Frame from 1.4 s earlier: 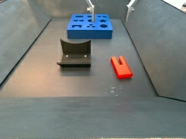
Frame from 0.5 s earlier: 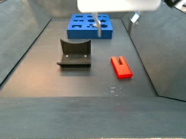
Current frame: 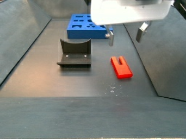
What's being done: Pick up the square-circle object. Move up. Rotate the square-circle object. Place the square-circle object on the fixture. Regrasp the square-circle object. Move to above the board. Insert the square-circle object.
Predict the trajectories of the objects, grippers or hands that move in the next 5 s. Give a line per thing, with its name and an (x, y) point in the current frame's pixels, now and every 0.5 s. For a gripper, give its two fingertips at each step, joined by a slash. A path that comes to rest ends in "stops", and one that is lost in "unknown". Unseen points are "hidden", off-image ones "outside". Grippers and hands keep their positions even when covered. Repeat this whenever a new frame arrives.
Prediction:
red two-pronged square-circle object: (121, 68) (121, 68) (121, 68) (121, 68) (121, 68) (121, 68) (123, 67) (124, 67) (123, 66) (122, 61) (120, 48)
gripper: (113, 45)/(136, 42) (116, 51)/(138, 49) (112, 58)/(134, 56) (110, 66)/(133, 65) (110, 71)/(132, 71) (112, 79)/(134, 78) (116, 78)/(138, 77) (123, 76)/(133, 76) (122, 76)/(132, 75) (122, 71)/(133, 71) (117, 57)/(128, 57)

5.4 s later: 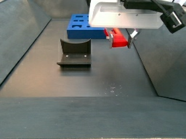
red two-pronged square-circle object: (115, 37) (120, 37) (125, 38) (130, 39) (134, 42) (136, 45) (137, 47) (136, 50) (133, 52) (129, 54) (127, 56)
gripper: (114, 47)/(124, 47) (114, 46)/(125, 48) (115, 46)/(124, 49) (116, 45)/(123, 50) (117, 45)/(122, 50) (119, 45)/(120, 50) (121, 45)/(118, 50) (122, 46)/(116, 49) (124, 46)/(115, 48) (125, 47)/(114, 48) (125, 51)/(114, 51)

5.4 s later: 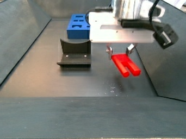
red two-pronged square-circle object: (126, 65) (123, 71) (122, 75) stops
gripper: (123, 58)/(113, 58) (121, 65)/(112, 65) (126, 64)/(105, 64) (129, 53)/(106, 53) (132, 44)/(109, 45) (129, 44)/(110, 50) (125, 43)/(114, 53) (121, 42)/(118, 54) (117, 42)/(123, 54) (114, 42)/(127, 54) (111, 43)/(130, 52)

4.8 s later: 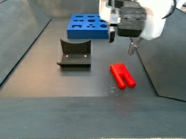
red two-pronged square-circle object: (122, 75) (122, 75) (122, 75) (122, 75) (122, 75) (122, 75) (122, 75) (124, 68) (126, 58) (129, 44) (130, 28)
gripper: (112, 43)/(129, 53) (109, 44)/(132, 51) (108, 46)/(132, 49) (108, 47)/(132, 48) (107, 56)/(130, 56) (106, 64)/(128, 64) (111, 67)/(121, 67) (113, 58)/(123, 58) (113, 50)/(124, 50) (116, 36)/(127, 37) (115, 20)/(128, 21)

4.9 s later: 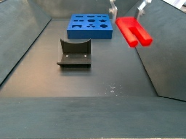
red two-pronged square-circle object: (133, 31) (119, 17) (105, 2) (96, 13) (86, 23) (79, 24) (79, 29) (79, 41) (79, 49) stops
gripper: (117, 24)/(130, 24) (104, 7)/(116, 8) outside/(107, 1) outside (77, 13)/(88, 14) (70, 13)/(81, 13) (70, 15)/(81, 15) (71, 32)/(81, 31) (70, 36)/(80, 36) (64, 37)/(85, 36) (61, 22)/(84, 21)

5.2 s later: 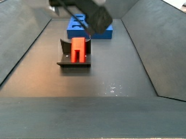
gripper: (59, 15)/(84, 14) (59, 5)/(84, 3) (61, 5)/(85, 2) (61, 7)/(85, 3) (61, 7)/(85, 4) (60, 5)/(86, 3) (60, 3)/(87, 3) (62, 10)/(87, 8) (65, 30)/(88, 28) (66, 44)/(88, 42) (72, 47)/(81, 46)

